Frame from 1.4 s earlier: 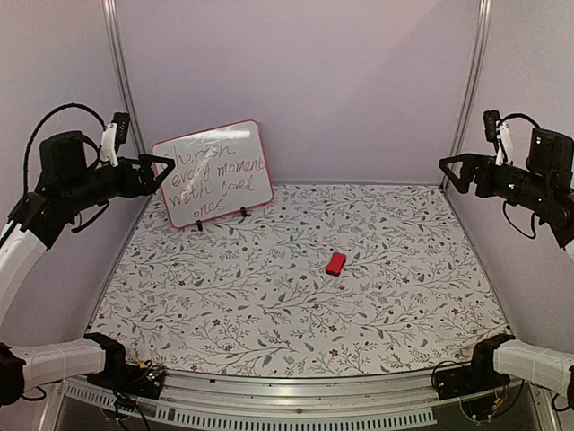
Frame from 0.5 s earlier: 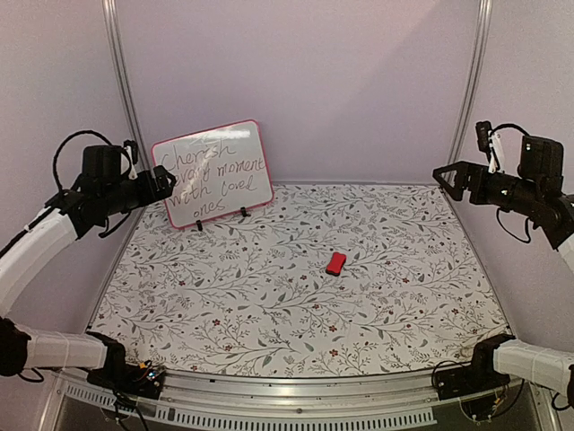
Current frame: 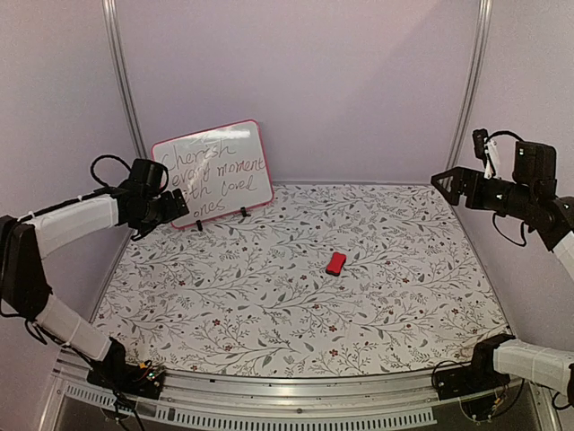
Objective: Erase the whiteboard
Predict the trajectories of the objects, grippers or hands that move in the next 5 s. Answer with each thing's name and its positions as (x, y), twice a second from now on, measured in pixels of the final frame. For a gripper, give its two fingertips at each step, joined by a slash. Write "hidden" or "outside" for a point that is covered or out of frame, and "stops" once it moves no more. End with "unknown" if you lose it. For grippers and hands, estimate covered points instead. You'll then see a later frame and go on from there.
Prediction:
pink-framed whiteboard: (213, 173) (213, 173) (213, 173) (213, 173) (214, 173) (214, 174) (215, 175) (220, 176) (224, 178) (231, 182) (244, 189)
robot's left gripper: (154, 221)/(183, 206) (176, 222)/(200, 215) (188, 225)/(206, 221) (193, 225)/(205, 223) (197, 225)/(200, 224) (198, 226)/(201, 226) (203, 229)/(206, 228) (209, 230)/(212, 230) (213, 234)/(216, 234) (219, 238)/(222, 238) (230, 244)/(233, 244)
robot's right gripper: (432, 180)/(457, 184) (429, 186)/(454, 190) (428, 187)/(452, 191) (426, 190)/(450, 194) (425, 191)/(448, 195) (425, 192)/(447, 196) (423, 194)/(446, 198) (422, 196)/(444, 200) (422, 196)/(444, 200) (420, 198)/(442, 202) (419, 199)/(441, 204)

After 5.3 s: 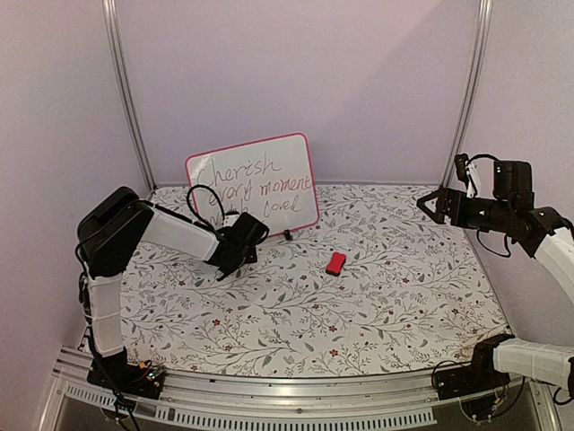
pink-framed whiteboard: (253, 194) (260, 198) (266, 202) stops
robot's left gripper: (237, 250)/(240, 250) (243, 257)/(246, 256) (251, 262)/(254, 261) (254, 265)/(259, 264) (253, 274)/(271, 271) (226, 261)/(259, 253) (180, 248)/(217, 234) (170, 252)/(206, 238) stops
robot's right gripper: (418, 203)/(441, 208) (413, 216)/(437, 222) (403, 225)/(429, 230) (381, 239)/(409, 242) (360, 252)/(392, 252) (324, 242)/(359, 243) (311, 235)/(346, 240) (315, 248)/(349, 259) (322, 266)/(355, 275) (329, 265)/(362, 273) (331, 271)/(365, 272)

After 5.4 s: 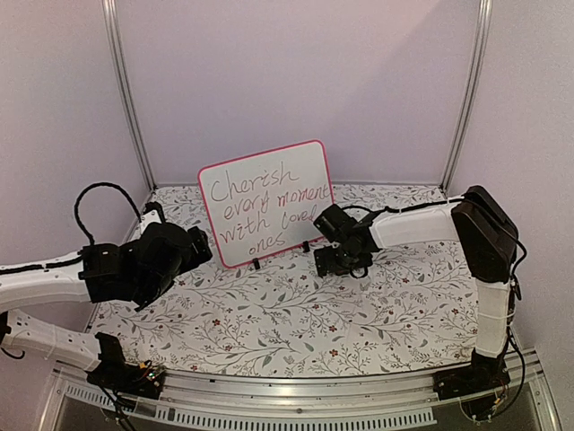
robot's left gripper: (170, 251)/(205, 235) (170, 253)/(204, 237) (172, 253)/(206, 236) (173, 252)/(207, 235) (174, 254)/(207, 237) (174, 254)/(208, 237) (173, 255)/(207, 239) (190, 249)/(227, 239) (207, 257)/(244, 246) (238, 271)/(270, 265) (244, 272)/(265, 269)
robot's right gripper: (322, 267)/(354, 261) (324, 265)/(350, 260) (328, 264)/(345, 260) (331, 264)/(346, 261) (334, 264)/(346, 262) (334, 263)/(345, 261) (335, 263)/(344, 261) (345, 227)/(354, 225) (365, 193)/(374, 191) (371, 200)/(381, 198) (375, 193)/(385, 191)

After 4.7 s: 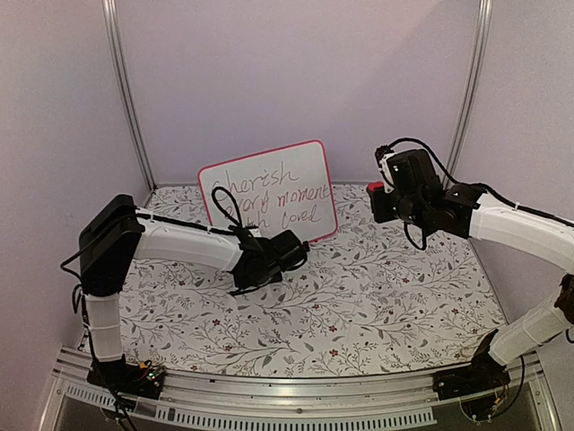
pink-framed whiteboard: (268, 204) (268, 204) (268, 204) (270, 204) (270, 204) (273, 211) (278, 219) stops
red eraser: (378, 195) (379, 190) (379, 190) (378, 190) (378, 190) (378, 190) (378, 190) (381, 185) (381, 181) (376, 181) (375, 179)
robot's left gripper: (243, 272)/(267, 268) (245, 269)/(262, 267) (245, 264)/(261, 262) (252, 264)/(259, 262) (253, 264)/(257, 263) (257, 274)/(260, 273) (263, 287)/(266, 286) (257, 295)/(279, 293) (226, 267)/(268, 262) (162, 167)/(197, 158) (206, 160)/(228, 166)
robot's right gripper: (373, 197)/(382, 196) (375, 193)/(384, 192) (374, 194)/(383, 192) (374, 194)/(383, 192) (374, 194)/(383, 192) (374, 194)/(383, 192) (374, 194)/(383, 192) (376, 189)/(385, 187) (376, 185)/(386, 183) (371, 186)/(381, 183) (370, 183)/(380, 179)

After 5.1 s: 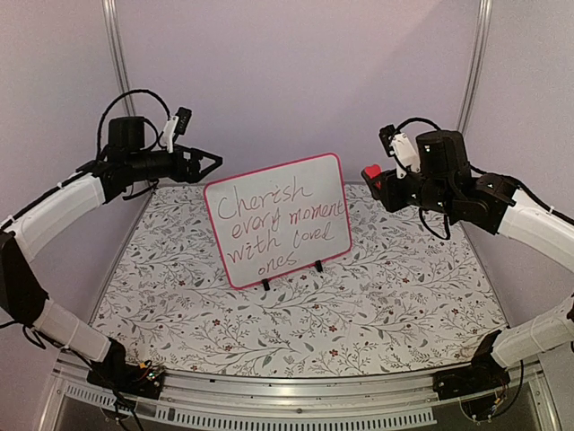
red eraser: (375, 179) (375, 179) (375, 179) (375, 179) (374, 179) (362, 183) (319, 194) (276, 205) (253, 214) (247, 223) (246, 230)
robot's left gripper: (203, 156)/(222, 162) (218, 178)/(225, 180) (222, 181)/(225, 182) (224, 183)/(227, 184) (228, 187)/(228, 187) (235, 193)/(235, 193) (236, 201)/(236, 201) stops
robot's right gripper: (370, 183)/(380, 179) (370, 183)/(380, 179) (370, 183)/(380, 180) (370, 183)/(380, 180) (370, 183)/(380, 180) (360, 187)/(370, 183) (289, 216)/(298, 208) (258, 205)/(267, 199) (244, 221)/(253, 215) (241, 227)/(250, 221) (239, 233)/(247, 226)

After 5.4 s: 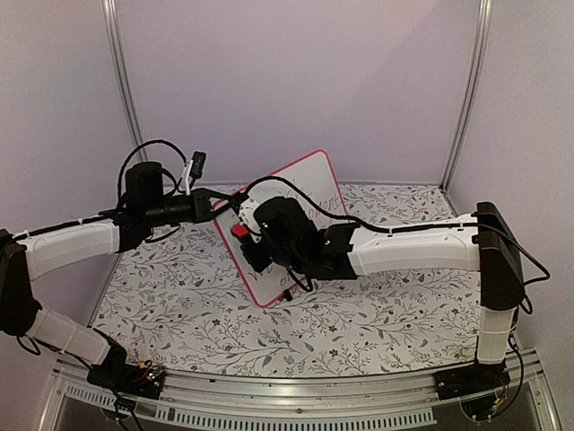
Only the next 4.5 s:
red eraser: (244, 237) (242, 226) (241, 224) (241, 230) (242, 237) (245, 243) (248, 245) (250, 246) (246, 240) (240, 232)
robot's right gripper: (242, 240)/(250, 234) (239, 228)/(248, 222) (238, 227)/(247, 221) (237, 235)/(245, 228) (240, 240)/(249, 234) (244, 244)/(253, 238) (250, 247)/(258, 241) (253, 245)/(261, 238) (248, 236)/(256, 229) (238, 233)/(246, 225)

